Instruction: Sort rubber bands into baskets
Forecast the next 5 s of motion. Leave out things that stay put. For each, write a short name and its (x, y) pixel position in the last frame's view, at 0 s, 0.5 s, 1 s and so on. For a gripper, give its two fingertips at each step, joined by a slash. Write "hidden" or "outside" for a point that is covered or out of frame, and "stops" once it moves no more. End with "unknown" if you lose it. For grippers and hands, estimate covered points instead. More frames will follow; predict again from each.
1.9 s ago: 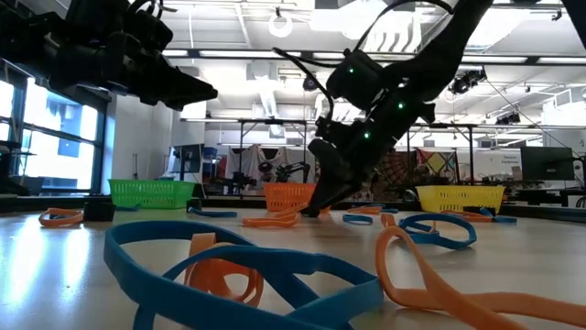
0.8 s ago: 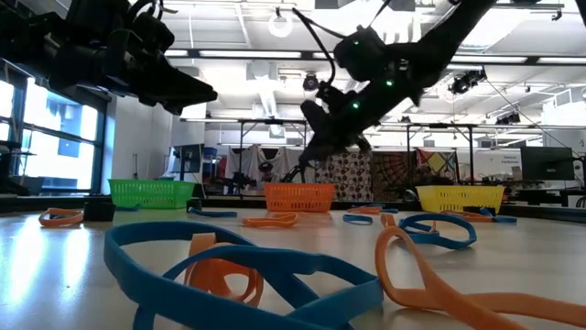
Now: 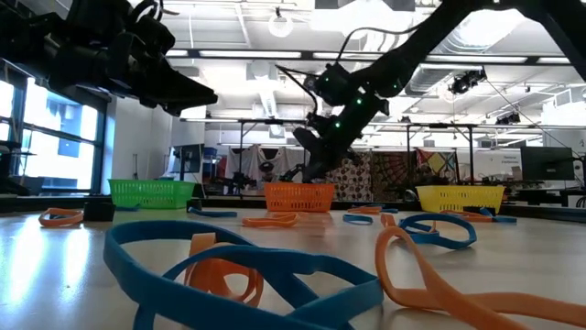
robot's left gripper: (217, 99)/(213, 95) (217, 101)/(214, 97) (203, 104)/(203, 103) (170, 96)/(170, 96) (112, 122)/(111, 122) (59, 164)/(50, 161) (44, 192)/(25, 194) (41, 220)/(21, 223) (42, 222)/(24, 225) (46, 212)/(41, 213) (52, 212)/(36, 215)
robot's right gripper: (307, 179)/(307, 179) (302, 179)/(310, 181) (286, 166)/(286, 166) (275, 149)/(275, 149) (294, 140)/(294, 140) stops

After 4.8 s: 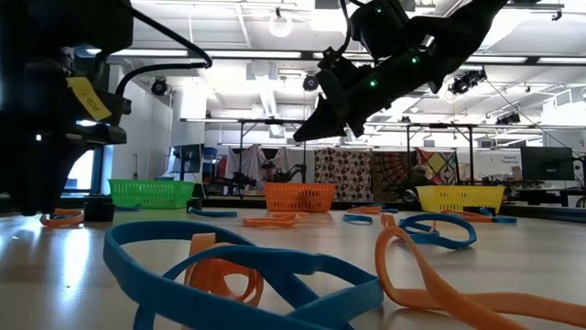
orange rubber band: (61, 217) (60, 217) (54, 214) (103, 154) (140, 123) (144, 145) (154, 183) hidden hidden hidden hidden
robot's left gripper: (44, 211)/(28, 214) (45, 219)/(28, 222) (23, 209)/(21, 209) (87, 139)/(87, 139) (148, 114)/(148, 114) (148, 144)/(148, 144) (154, 179)/(154, 179) (159, 178)/(160, 179) (193, 133)/(193, 131) (168, 79)/(164, 74) (49, 58)/(39, 53)

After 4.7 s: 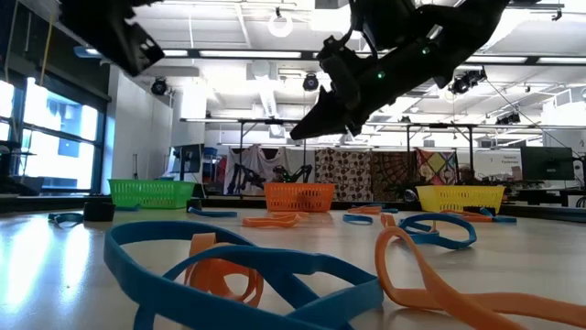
black rubber band: hidden hidden hidden hidden hidden hidden (144, 69) (218, 104) (291, 138) (288, 180) (286, 196)
robot's left gripper: (132, 74)/(127, 70) outside outside outside outside outside (152, 83)/(152, 83) (235, 120)/(235, 120) (279, 141)/(279, 141) (277, 179)/(277, 179) (287, 165)/(289, 164)
robot's right gripper: (292, 136)/(292, 136) (293, 137)/(293, 137) (293, 138)/(293, 138) (295, 141)/(295, 141) (295, 141)/(295, 141) (295, 141)/(295, 141) (304, 129)/(304, 129) stops

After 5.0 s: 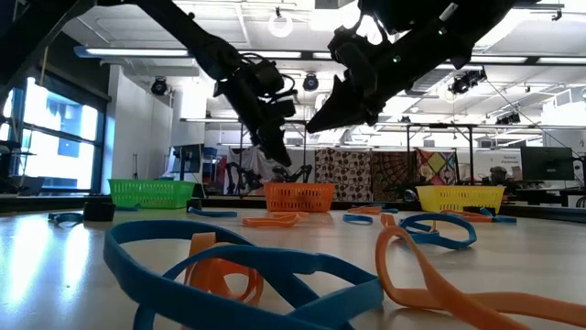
blue rubber band: (369, 206) (369, 206) (369, 206) (369, 206) (370, 205) (371, 203) (372, 201) (393, 174) (420, 153) (452, 184) hidden
robot's left gripper: (287, 165)/(289, 164) (288, 141)/(289, 140) (261, 102)/(261, 100) (255, 100)/(255, 97) stops
robot's right gripper: (308, 130)/(308, 130) (315, 137)/(317, 138) (353, 172)/(360, 172) (381, 198)/(390, 199) (381, 204)/(382, 204) (378, 205)/(385, 206) (380, 202)/(381, 202) (377, 175)/(377, 175) (439, 148)/(439, 148) (458, 180)/(458, 180) (448, 179)/(457, 178)

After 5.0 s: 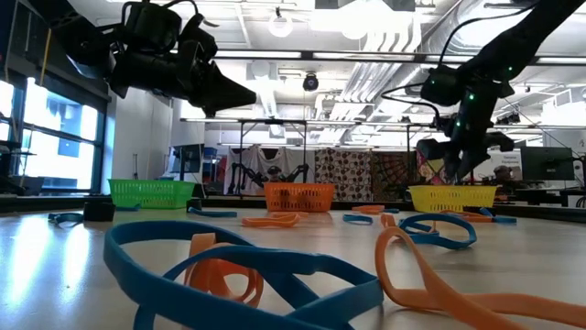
blue rubber band: (498, 216) (498, 216) (498, 216) (498, 216) (498, 216) (482, 194) (451, 152) (450, 156) (450, 160) (455, 182) hidden
robot's right gripper: (448, 179)/(457, 178) (407, 152)/(416, 152) (440, 168)/(450, 168) (492, 198)/(504, 197) (512, 231)/(524, 229) (501, 196)/(502, 196) (456, 143)/(456, 143) (450, 143)/(450, 143) (452, 153)/(452, 153) (456, 185)/(456, 185) (457, 189)/(457, 189)

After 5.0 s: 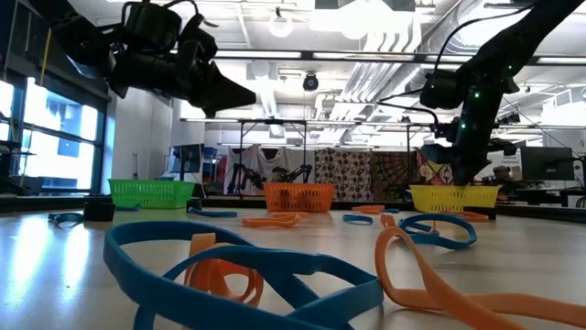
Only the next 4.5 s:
robot's left gripper: (256, 100)/(256, 97) (257, 98)/(256, 95) (258, 91)/(258, 88) (258, 93)/(258, 90) (258, 92)/(258, 90) (257, 97)/(257, 97) (255, 104)/(255, 102) (253, 111)/(252, 108) stops
robot's right gripper: (457, 189)/(457, 189) (450, 186)/(450, 186) (449, 187)/(449, 187) (442, 183)/(447, 183) (422, 171)/(422, 171) (392, 146)/(392, 146) (387, 133)/(387, 133) (411, 129)/(411, 131) (549, 164)/(546, 171) outside

